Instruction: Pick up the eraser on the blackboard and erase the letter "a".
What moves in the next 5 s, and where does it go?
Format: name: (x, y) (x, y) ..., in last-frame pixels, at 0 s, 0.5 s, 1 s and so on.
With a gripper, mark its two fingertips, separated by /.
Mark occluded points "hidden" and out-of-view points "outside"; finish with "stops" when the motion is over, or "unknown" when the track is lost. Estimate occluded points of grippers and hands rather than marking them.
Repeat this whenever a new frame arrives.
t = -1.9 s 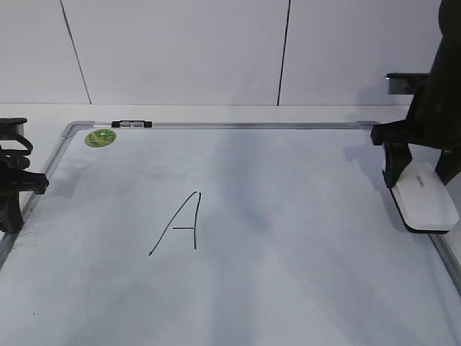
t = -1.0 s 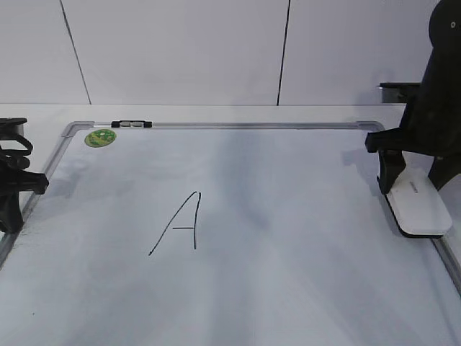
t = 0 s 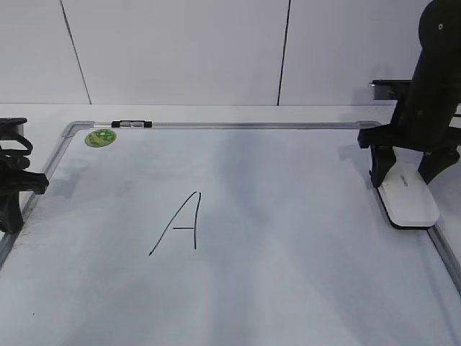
robot's left gripper: (46, 221)/(47, 221) (46, 221)/(47, 221) (46, 221)/(47, 221) (46, 221)/(47, 221) (46, 221)/(47, 221) (46, 221)/(47, 221) (46, 221)/(48, 221) (44, 221)/(50, 221) (11, 198)/(49, 198) outside outside
robot's right gripper: (377, 185)/(416, 185) (375, 193)/(413, 192) (375, 194)/(413, 193) (373, 197)/(416, 196) (369, 173)/(413, 173) (384, 127)/(431, 128) (421, 54)/outside (444, 7)/outside outside outside outside

